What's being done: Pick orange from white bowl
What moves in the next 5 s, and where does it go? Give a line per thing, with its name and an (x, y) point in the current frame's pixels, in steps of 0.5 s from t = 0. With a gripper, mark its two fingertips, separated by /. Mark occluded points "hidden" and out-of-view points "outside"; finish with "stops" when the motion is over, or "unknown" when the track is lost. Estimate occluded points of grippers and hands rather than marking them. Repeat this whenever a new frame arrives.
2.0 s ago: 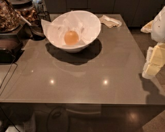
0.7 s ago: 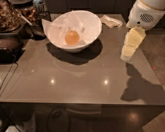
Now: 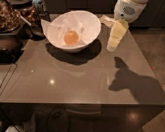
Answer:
gripper with yellow fingers: (111, 50)/(115, 21) (101, 44)/(108, 18) (89, 39)/(98, 14) (80, 35)/(90, 11) (76, 33)/(86, 10) (70, 32)/(81, 11) (67, 32)/(79, 14) (67, 35)/(78, 17) (68, 37)/(78, 20) (68, 40)/(78, 24) (68, 43)/(77, 26)

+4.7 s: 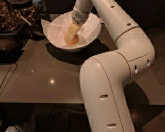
gripper with yellow fingers: (68, 41)/(78, 25) (68, 43)/(77, 27) (68, 44)/(77, 29) (69, 44)/(77, 33) (69, 44)/(77, 32) (68, 44)/(78, 29) (67, 44)/(77, 29) (67, 44)/(76, 30) (67, 44)/(75, 32) (67, 45)/(74, 34) (68, 43)/(75, 33)

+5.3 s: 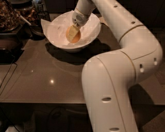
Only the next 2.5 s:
orange: (73, 35) (72, 32) (72, 30) (72, 30) (71, 33) (69, 37)
gripper with yellow fingers: (69, 41)/(76, 31) (68, 38)/(75, 29) (68, 37)/(75, 28) (67, 38)/(74, 28) (66, 42)/(73, 31) (63, 47)/(71, 34)

